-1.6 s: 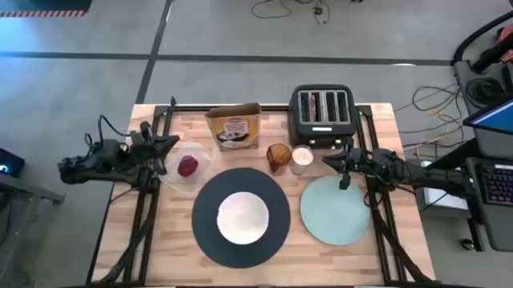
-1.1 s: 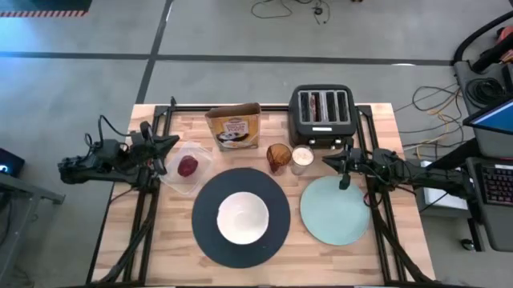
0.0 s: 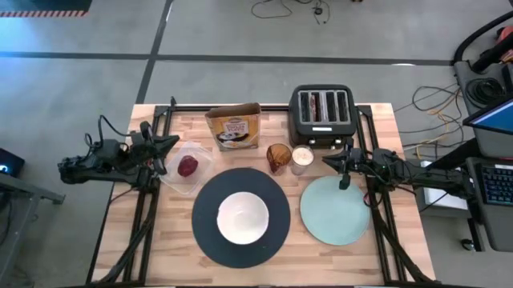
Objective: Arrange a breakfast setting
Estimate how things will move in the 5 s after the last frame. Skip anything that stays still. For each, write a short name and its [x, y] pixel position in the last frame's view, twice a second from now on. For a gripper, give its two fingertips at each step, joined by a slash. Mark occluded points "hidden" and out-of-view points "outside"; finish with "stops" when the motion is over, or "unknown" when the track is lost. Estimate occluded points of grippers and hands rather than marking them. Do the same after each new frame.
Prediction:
robot's left gripper: [180, 137]/[180, 137] [180, 137]/[180, 137] [180, 137]/[180, 137] [180, 139]/[180, 139] [189, 138]/[189, 138] [186, 137]/[186, 137] [199, 140]/[199, 140] [198, 134]/[200, 137] [195, 129]/[204, 141] [194, 128]/[204, 139] [197, 124]/[206, 134]
robot's right gripper: [320, 161]/[321, 160] [320, 161]/[321, 160] [320, 161]/[321, 160] [320, 161]/[321, 160] [322, 151]/[323, 149] [322, 146]/[323, 145] [315, 140]/[315, 139] [307, 141]/[307, 140] [305, 142]/[305, 141] [303, 141]/[304, 139] [299, 140]/[300, 138]

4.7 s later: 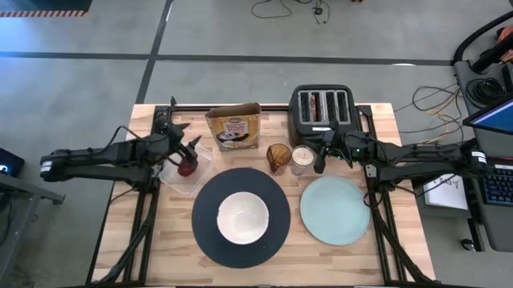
Panda Puffs cereal box: [235, 126] [235, 126] [235, 126] [236, 126] [238, 122] [234, 118] [224, 118] [209, 152] [214, 177] [213, 199] [204, 215]
robot's left gripper: [191, 124]/[201, 135] [201, 124]/[208, 134] [210, 126]/[216, 135] [217, 127]/[222, 137] [222, 132]/[224, 136] [221, 131]/[222, 132] [209, 131]/[209, 132] [184, 152]/[184, 153] [187, 175]/[187, 176] [187, 197]/[187, 197] [180, 209]/[180, 210]
robot's right gripper: [301, 140]/[302, 138] [300, 139]/[300, 137] [300, 136]/[301, 135] [301, 132]/[301, 131] [301, 129]/[301, 128] [301, 130]/[301, 129] [301, 131]/[302, 130] [301, 132]/[302, 131] [301, 136]/[301, 135] [300, 139]/[300, 138] [299, 142]/[300, 140]

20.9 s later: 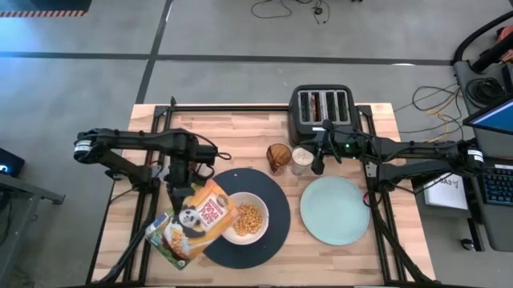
Panda Puffs cereal box: [192, 223] [196, 224] [198, 227] [193, 228] [194, 226] [196, 210] [198, 194] [223, 146] [238, 102] stops
robot's left gripper: [177, 214]/[177, 214] [179, 213]/[179, 213] [182, 214]/[182, 214] [179, 217]/[179, 217] [178, 218]/[178, 218] [174, 214]/[174, 214] [173, 197]/[173, 197] [204, 148]/[204, 148] [221, 116]/[221, 116] [221, 110]/[221, 110] [225, 116]/[225, 116]

